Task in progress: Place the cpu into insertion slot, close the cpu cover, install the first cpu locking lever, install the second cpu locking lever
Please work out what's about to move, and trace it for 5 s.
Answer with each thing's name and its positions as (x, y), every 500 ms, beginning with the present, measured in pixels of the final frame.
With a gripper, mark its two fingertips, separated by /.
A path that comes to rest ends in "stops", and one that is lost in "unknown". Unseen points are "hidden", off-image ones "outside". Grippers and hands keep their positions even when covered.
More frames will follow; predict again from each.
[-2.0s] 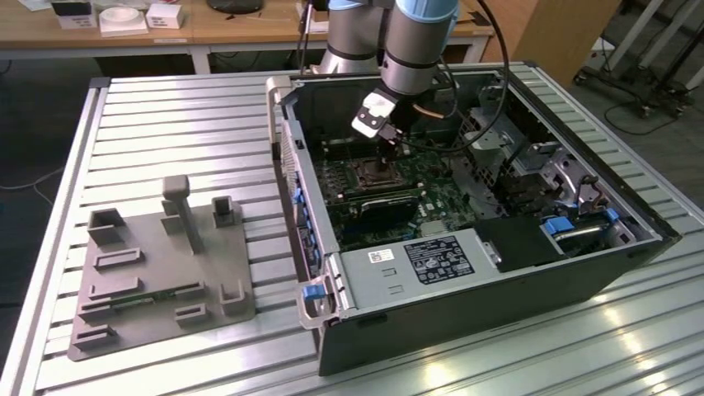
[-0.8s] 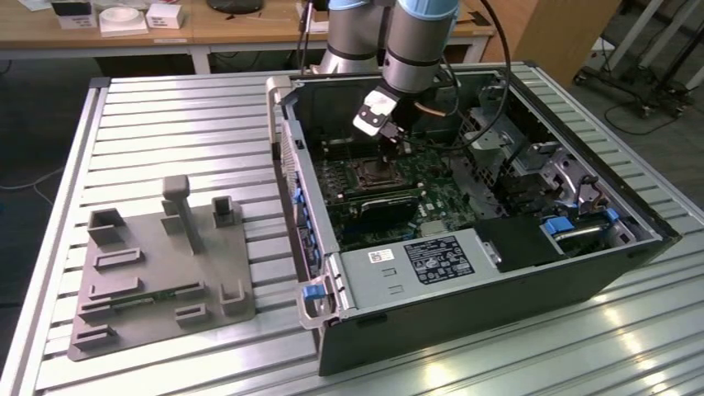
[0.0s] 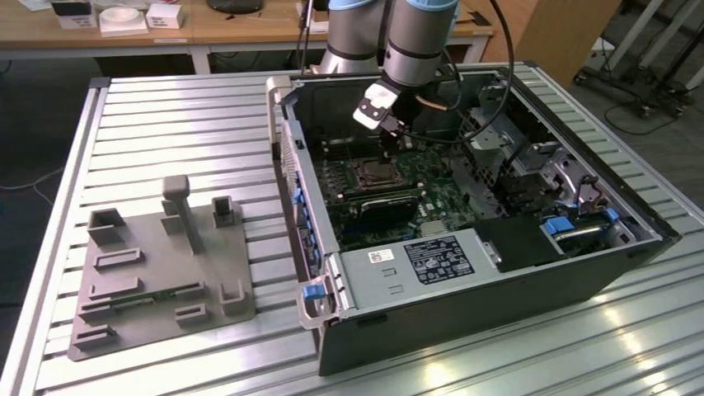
gripper: (385, 164)/(385, 163) (385, 164)/(385, 163) (385, 164)/(385, 163) (385, 163)/(385, 163) (386, 159)/(386, 159) (387, 155)/(387, 155) (388, 153)/(388, 152) stops

